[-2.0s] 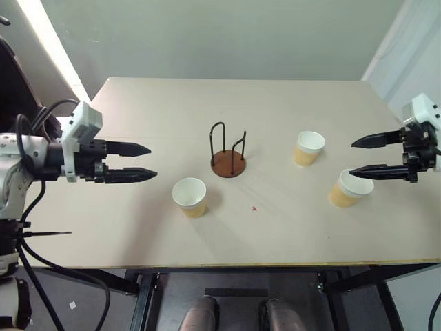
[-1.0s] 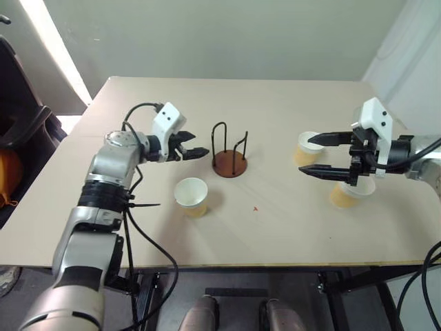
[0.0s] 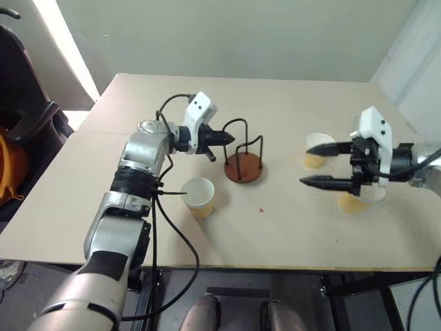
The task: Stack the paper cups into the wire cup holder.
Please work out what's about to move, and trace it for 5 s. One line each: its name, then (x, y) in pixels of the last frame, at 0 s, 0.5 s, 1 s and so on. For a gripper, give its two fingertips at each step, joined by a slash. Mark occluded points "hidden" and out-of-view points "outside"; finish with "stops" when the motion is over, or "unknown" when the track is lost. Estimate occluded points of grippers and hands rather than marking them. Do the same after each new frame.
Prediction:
wire cup holder with wooden base: (243, 155) (263, 192) (264, 206) (264, 206) (264, 206) (264, 206) (261, 207) stops
yellow and white paper cup: (359, 192) (359, 192) (359, 192) (359, 192) (359, 192) (355, 190) (327, 172) (293, 150) (276, 176) (263, 203) (257, 202)
yellow and white paper cup: (318, 151) (317, 151) (317, 151) (317, 151) (317, 151) (313, 150) hidden hidden (310, 150) (310, 150) (307, 148)
yellow and white paper cup: (198, 198) (198, 198) (198, 198) (198, 198) (198, 198) (198, 198) (195, 199) (192, 200) stops
left gripper: (234, 138)/(235, 140) (257, 170)/(259, 173) (258, 179)/(260, 190) (250, 170)/(255, 201) (219, 122)/(223, 161) (211, 141)/(210, 187) (209, 145)/(209, 189) (206, 147)/(207, 189) (202, 157)/(203, 198) (202, 155)/(204, 196) (202, 132)/(212, 167)
right gripper: (307, 151)/(299, 180) (312, 178)/(311, 208) (323, 175)/(321, 204) (325, 177)/(323, 205) (362, 179)/(357, 205) (356, 188)/(351, 206) (336, 172)/(332, 184) (314, 148)/(309, 159) (289, 176)/(286, 184) (278, 177)/(283, 197) (311, 131)/(307, 160)

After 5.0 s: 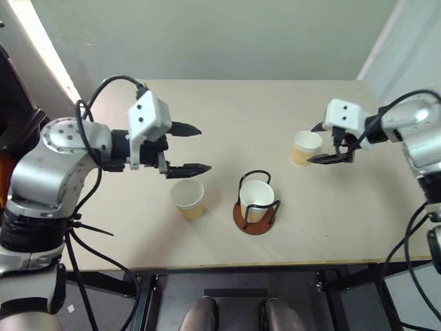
yellow and white paper cup: (307, 148) (308, 148) (296, 154) (280, 160) (273, 169) (269, 179) (256, 198) (257, 198) (257, 198) (257, 198) (261, 198)
yellow and white paper cup: (188, 199) (188, 199) (188, 199) (188, 199) (188, 199) (188, 199) (188, 199) (186, 199) (184, 199) (183, 197) (232, 169)
left gripper: (202, 132)/(212, 167) (201, 141)/(210, 177) (198, 147)/(204, 185) (195, 155)/(197, 195) (190, 165)/(189, 206) (187, 173)/(185, 214) (184, 162)/(183, 201) (181, 168)/(179, 198) (189, 174)/(187, 197) (191, 181)/(192, 186) (242, 150)/(242, 156)
right gripper: (311, 131)/(307, 160) (303, 146)/(301, 174) (298, 155)/(294, 175) (290, 163)/(284, 178) (283, 174)/(279, 186) (277, 184)/(274, 195) (262, 161)/(280, 202) (236, 130)/(233, 169) (239, 139)/(235, 178) (245, 147)/(244, 187) (309, 146)/(306, 183)

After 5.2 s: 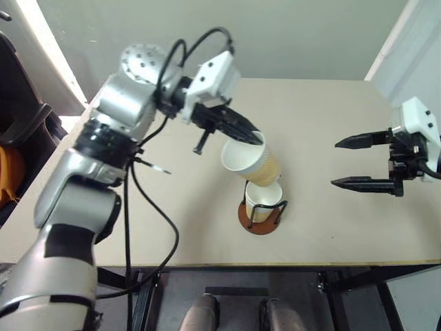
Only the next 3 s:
yellow and white paper cup: (251, 159) (263, 170) (263, 179) (264, 184) (271, 190) (273, 194) (271, 196)
left gripper: (262, 138)/(263, 144) (278, 150)/(278, 158) (280, 162)/(279, 169) (288, 162)/(274, 182) (302, 146)/(283, 177) (247, 146)/(237, 177) (186, 155)/(183, 184)
right gripper: (335, 146)/(331, 182) (337, 150)/(330, 186) (337, 152)/(329, 187) (332, 151)/(326, 188) (323, 144)/(319, 184) (326, 152)/(323, 189) (333, 163)/(331, 198)

